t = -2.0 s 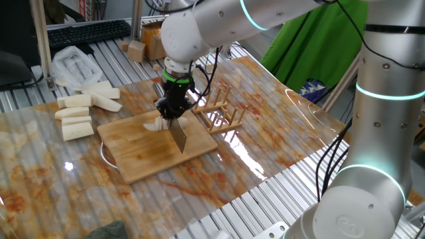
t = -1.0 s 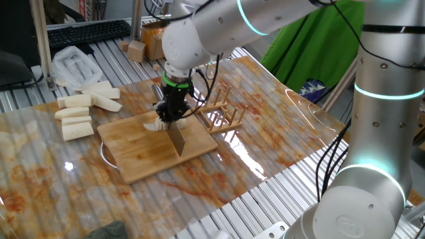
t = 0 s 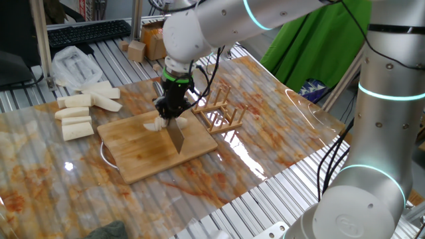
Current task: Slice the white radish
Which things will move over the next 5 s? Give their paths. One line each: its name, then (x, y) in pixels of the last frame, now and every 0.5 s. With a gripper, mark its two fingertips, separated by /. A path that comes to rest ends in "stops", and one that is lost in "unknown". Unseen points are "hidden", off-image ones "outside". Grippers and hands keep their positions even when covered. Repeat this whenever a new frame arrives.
steel cleaver: (171, 124) (173, 120) (175, 118) (177, 118) (177, 118) (175, 122) (175, 123) (175, 123) (173, 129) (172, 126) (175, 121)
white radish slice: (163, 122) (166, 118) (168, 117) (169, 117) (169, 117) (167, 121) (166, 126) (163, 135) stops
gripper: (167, 125)/(167, 125) (170, 120)/(170, 120) (173, 119)/(173, 119) (173, 119)/(174, 119) (173, 120)/(174, 120) (171, 123)/(172, 123) (171, 125)/(171, 125) (172, 124)/(172, 124) (170, 128)/(171, 128) (169, 127)/(169, 127) (172, 123)/(172, 123)

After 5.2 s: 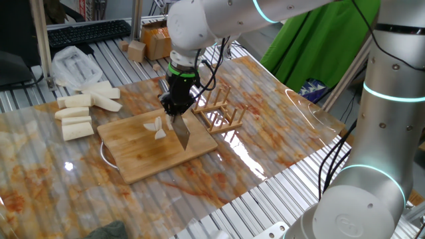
steel cleaver: (176, 119) (178, 118) (180, 118) (179, 119) (179, 120) (178, 122) (179, 122) (181, 121) (182, 120) (179, 124) (177, 129)

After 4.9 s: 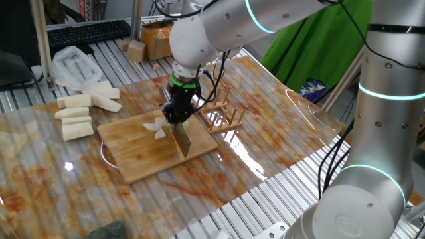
steel cleaver: (177, 129) (176, 128) (176, 127) (177, 125) (181, 121) (183, 120) (183, 121) (181, 125) stops
white radish slice: (165, 123) (165, 127) (166, 131) stops
gripper: (173, 128)/(173, 128) (173, 130)/(173, 129) (172, 128)/(173, 128) (176, 124)/(176, 124) (179, 121)/(179, 121) (179, 121)/(180, 121) (179, 122)/(179, 122) (176, 127)/(177, 127) (177, 127)/(177, 127) (178, 125)/(178, 125) (176, 129)/(176, 129)

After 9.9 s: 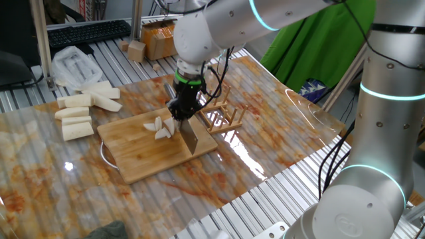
steel cleaver: (183, 125) (183, 129) (182, 126) (183, 123) (184, 121) (186, 119) (187, 118) (187, 118) (187, 118) (187, 117) (190, 116)
gripper: (180, 125)/(180, 125) (179, 128)/(179, 128) (178, 128)/(178, 128) (178, 125)/(179, 125) (182, 120)/(182, 120) (184, 119)/(184, 119) stops

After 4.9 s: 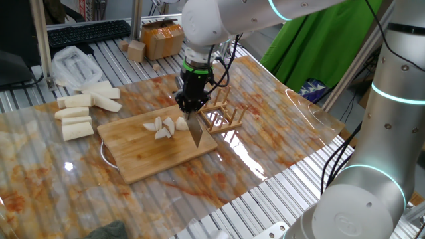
steel cleaver: (191, 116) (189, 117) (188, 118) (187, 120) (185, 125) (186, 124) (185, 126) (184, 127) (186, 122) (193, 117) (192, 118)
gripper: (187, 118)/(187, 118) (186, 119)/(186, 119) (185, 119)/(186, 119) (184, 121)/(184, 121) (182, 126)/(182, 126) (184, 124)/(184, 123) (182, 127)/(182, 127) (181, 127)/(181, 127) (184, 122)/(184, 122) (189, 119)/(190, 119) (188, 120)/(188, 120)

